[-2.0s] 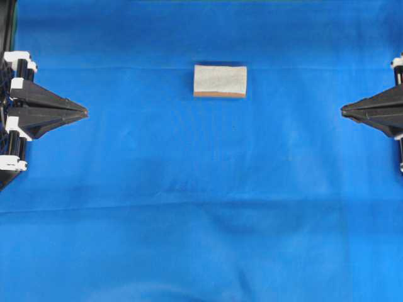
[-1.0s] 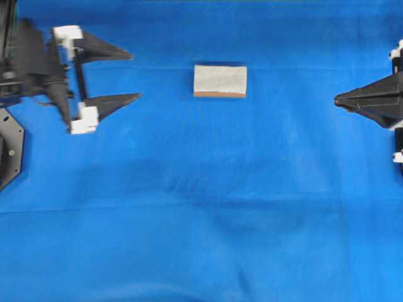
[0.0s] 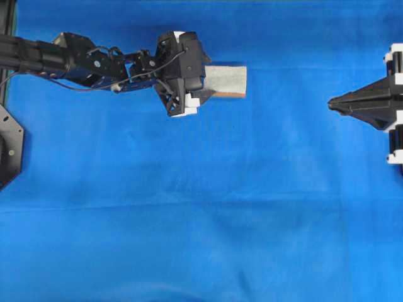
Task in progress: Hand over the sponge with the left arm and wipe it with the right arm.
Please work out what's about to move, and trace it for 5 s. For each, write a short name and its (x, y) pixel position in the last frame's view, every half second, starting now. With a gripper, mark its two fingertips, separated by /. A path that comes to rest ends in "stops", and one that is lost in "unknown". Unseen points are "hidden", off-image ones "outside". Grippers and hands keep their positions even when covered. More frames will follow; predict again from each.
grey and orange sponge: (220, 81) (220, 81) (214, 74) (214, 85) (216, 109) (216, 118) (216, 120) (216, 120) (216, 120) (215, 121) (218, 118)
robot's left gripper: (212, 58)/(218, 97) (211, 56)/(216, 95) (208, 74)/(210, 86) (210, 70)/(211, 83) (208, 111)/(208, 125) (208, 113)/(208, 127) (208, 114)/(208, 128) (208, 114)/(208, 128) (209, 118)/(208, 130) (210, 118)/(210, 128) (186, 103)/(182, 154)
robot's right gripper: (335, 111)/(335, 98) (333, 112)/(333, 98) (333, 112)/(333, 98) (333, 113)/(333, 99) (332, 113)/(331, 100) (291, 116)/(290, 101) (235, 131)/(237, 82) (221, 137)/(223, 92) (220, 136)/(222, 102) (224, 131)/(224, 109) (230, 128)/(230, 106)

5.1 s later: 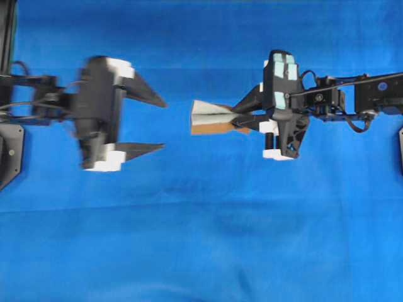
grey and orange sponge: (219, 118) (221, 117) (225, 134) (228, 109) (230, 85) (226, 98) (219, 159) (222, 148) (226, 99) (226, 100) (224, 125)
robot's left gripper: (172, 102)/(167, 154) (131, 100)/(125, 155) stops
robot's right gripper: (232, 128)/(233, 106) (235, 128)/(236, 106) (234, 144)/(235, 125) (234, 135)/(235, 116) (240, 86)/(244, 68) (235, 113)/(238, 95) (232, 185)/(230, 166) (231, 160)/(231, 141) (237, 95)/(241, 78) (231, 139)/(232, 121) (235, 196)/(233, 177)

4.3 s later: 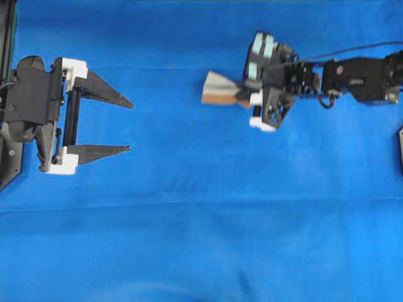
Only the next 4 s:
grey and orange sponge: (227, 90) (225, 116) (223, 141) (223, 148) (223, 143) (224, 137) stops
robot's right gripper: (235, 105)/(238, 88) (233, 188)/(231, 169) (233, 178)/(232, 160) (234, 131)/(236, 113) (232, 136)/(233, 119) (231, 145)/(232, 119) (229, 154)/(231, 115) (236, 136)/(240, 91) (247, 131)/(251, 84)

